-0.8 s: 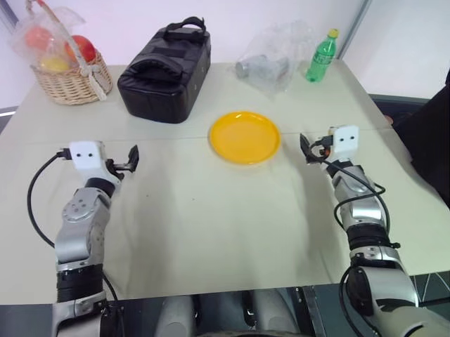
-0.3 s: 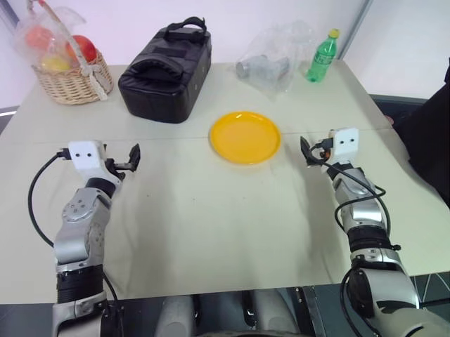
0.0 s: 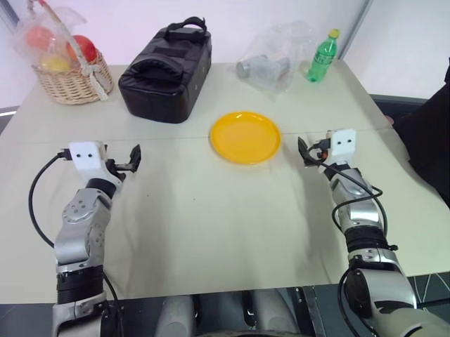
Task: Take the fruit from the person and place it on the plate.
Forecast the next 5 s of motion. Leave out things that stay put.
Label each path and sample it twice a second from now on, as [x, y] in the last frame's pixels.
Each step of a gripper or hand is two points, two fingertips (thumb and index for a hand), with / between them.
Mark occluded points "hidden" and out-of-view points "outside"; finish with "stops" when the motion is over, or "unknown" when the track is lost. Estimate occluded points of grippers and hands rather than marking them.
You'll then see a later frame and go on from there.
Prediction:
red pomegranate: hidden hidden [314, 84] [212, 97] [216, 100] [217, 103] [212, 107] [211, 107] [225, 110] [236, 128] [236, 144]
left gripper: [139, 144]/[103, 144] [139, 144]/[103, 144] [140, 145]/[105, 145] [143, 145]/[108, 145] [157, 139]/[125, 132] [202, 117]/[179, 99] [219, 116]/[198, 98] [223, 118]/[201, 101] [238, 119]/[217, 103] [252, 113]/[231, 97] [249, 97]/[226, 81]
right gripper: [298, 136]/[330, 132] [298, 137]/[329, 132] [297, 137]/[329, 132] [297, 137]/[326, 130] [290, 142]/[313, 129] [272, 151]/[291, 136] [271, 154]/[292, 138] [271, 154]/[292, 139] [269, 155]/[290, 141] [266, 156]/[287, 141] [264, 153]/[287, 138]
person's hand: outside outside [319, 75]/[304, 79] [210, 80]/[213, 84] [214, 83]/[217, 87] [214, 85]/[219, 91] [210, 88]/[216, 95] [222, 78]/[219, 94] [319, 102]/[314, 108] [385, 124]/[379, 119] [387, 125]/[380, 121]

